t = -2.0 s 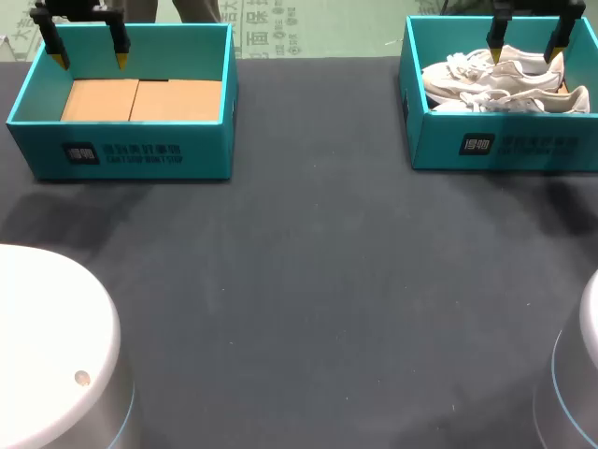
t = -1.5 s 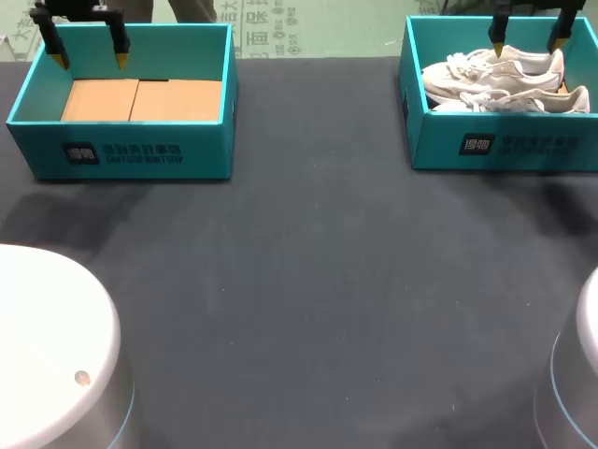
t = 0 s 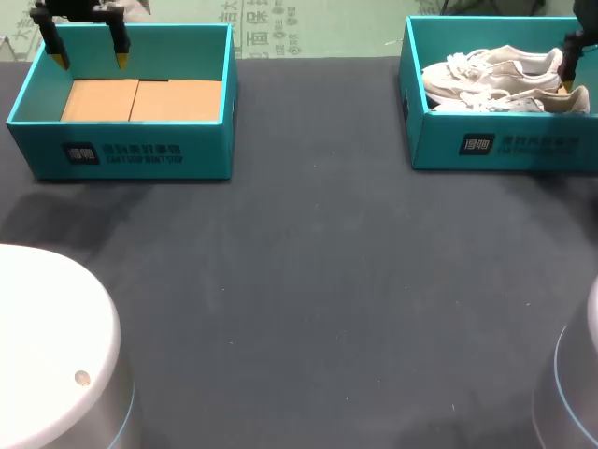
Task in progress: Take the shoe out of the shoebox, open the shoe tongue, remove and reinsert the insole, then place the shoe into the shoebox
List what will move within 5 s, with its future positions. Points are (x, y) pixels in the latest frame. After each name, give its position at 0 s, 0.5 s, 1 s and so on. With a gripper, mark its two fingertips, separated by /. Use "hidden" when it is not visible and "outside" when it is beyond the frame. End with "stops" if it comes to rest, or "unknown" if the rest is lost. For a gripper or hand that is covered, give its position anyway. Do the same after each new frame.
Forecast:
white sneaker: (510, 115) (510, 115) (510, 115) (510, 115) (510, 115) (510, 115) (510, 115) (509, 114) (509, 107) (510, 87) (511, 60)
robot's right gripper: (569, 88)/outside (569, 90)/outside (571, 97)/outside (568, 102)/(596, 100) (568, 111)/(594, 110) (568, 118)/(592, 117) (567, 115)/(593, 114) (576, 115)/(587, 115) (579, 110)/(588, 109) (581, 86)/(591, 86) (590, 50)/outside

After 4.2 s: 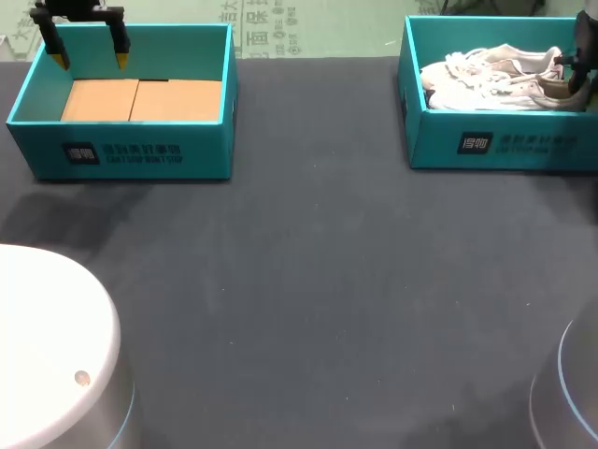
white sneaker: (509, 101) (510, 78) (511, 49) (504, 39) (491, 39) (477, 51) (456, 78) (442, 106) (418, 139) (378, 181) (337, 224)
robot's right gripper: (578, 102)/(587, 101) (585, 73)/(595, 72) (592, 39)/outside (595, 27)/outside (577, 29)/(590, 29) (567, 38)/(579, 37) (555, 68)/(568, 67) (539, 106)/(551, 106) (495, 150)/(507, 150) (448, 199)/(459, 200) (439, 216)/(450, 216)

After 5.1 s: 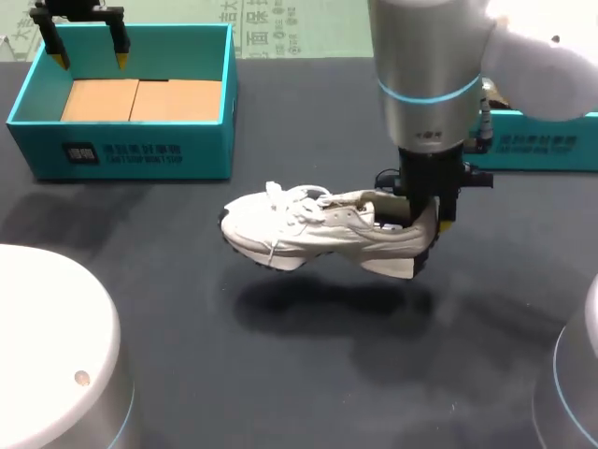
white sneaker: (329, 232) (306, 270) (301, 280) (296, 287) stops
robot's right gripper: (430, 225)/(440, 225) (402, 259)/(412, 258) (392, 265)/(401, 265) (385, 275)/(394, 274) (376, 276)/(396, 274) (353, 267)/(406, 264) (351, 243)/(407, 234) (369, 243)/(418, 227) (395, 255)/(424, 227) (424, 280)/(423, 244) (428, 285)/(419, 242)

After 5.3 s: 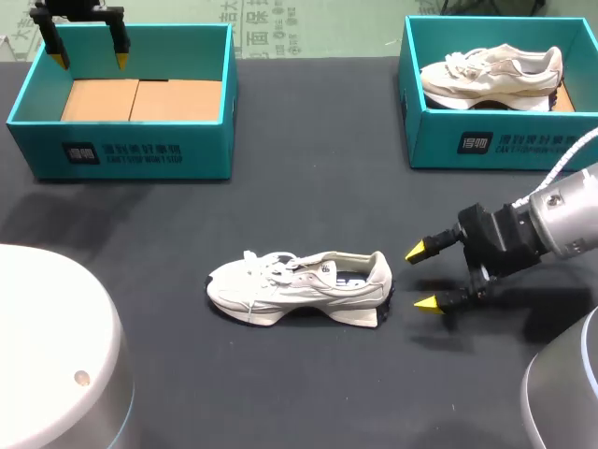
robot's right gripper: (419, 305)/(411, 262) (412, 310)/(406, 267) (390, 314)/(391, 273) (378, 317)/(382, 276) (371, 313)/(377, 273) (375, 314)/(380, 273) (370, 311)/(374, 269) (363, 312)/(366, 270) (358, 311)/(361, 269) (363, 309)/(366, 266) (377, 306)/(378, 263)

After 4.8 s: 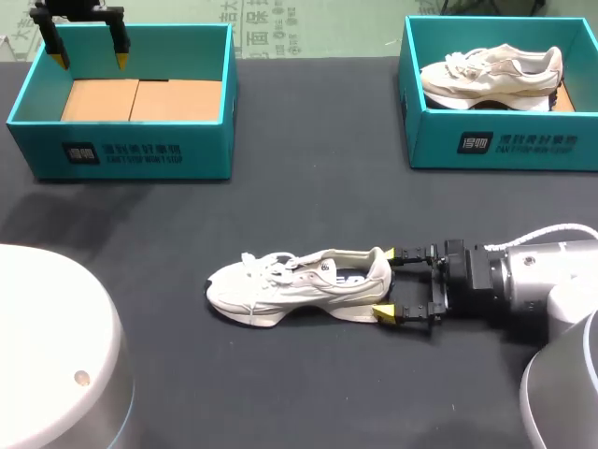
robot's left gripper: (71, 63)/(121, 63) (71, 63)/(121, 63) (71, 63)/(121, 63) (71, 63)/(121, 63) (71, 63)/(121, 63) (71, 63)/(121, 63) (71, 63)/(121, 63) (74, 65)/(124, 66) (111, 106)/(164, 108) (117, 114)/(171, 113) (187, 165)/(242, 174)
robot's right gripper: (373, 308)/(374, 264) (377, 306)/(375, 263) (370, 304)/(364, 265) (359, 307)/(354, 267) (354, 310)/(350, 268) stops

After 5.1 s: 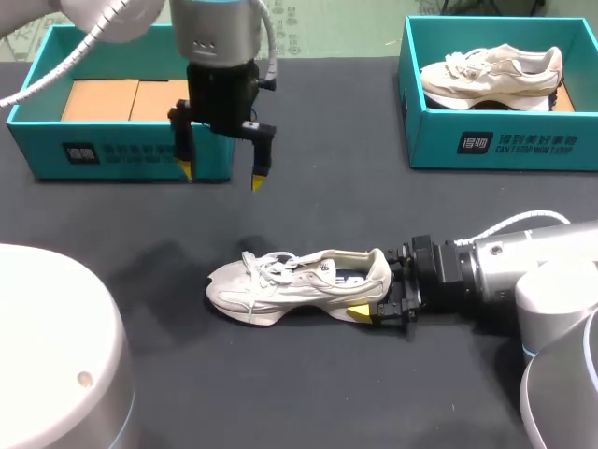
robot's left gripper: (199, 174)/(254, 184) (234, 209)/(291, 219) (243, 216)/(299, 228) (279, 241)/(333, 255) (292, 257)/(344, 269) (290, 265)/(339, 275) (283, 267)/(328, 279) (281, 269)/(314, 279) (276, 265)/(303, 272) (283, 259)/(302, 264) (294, 256)/(295, 256)

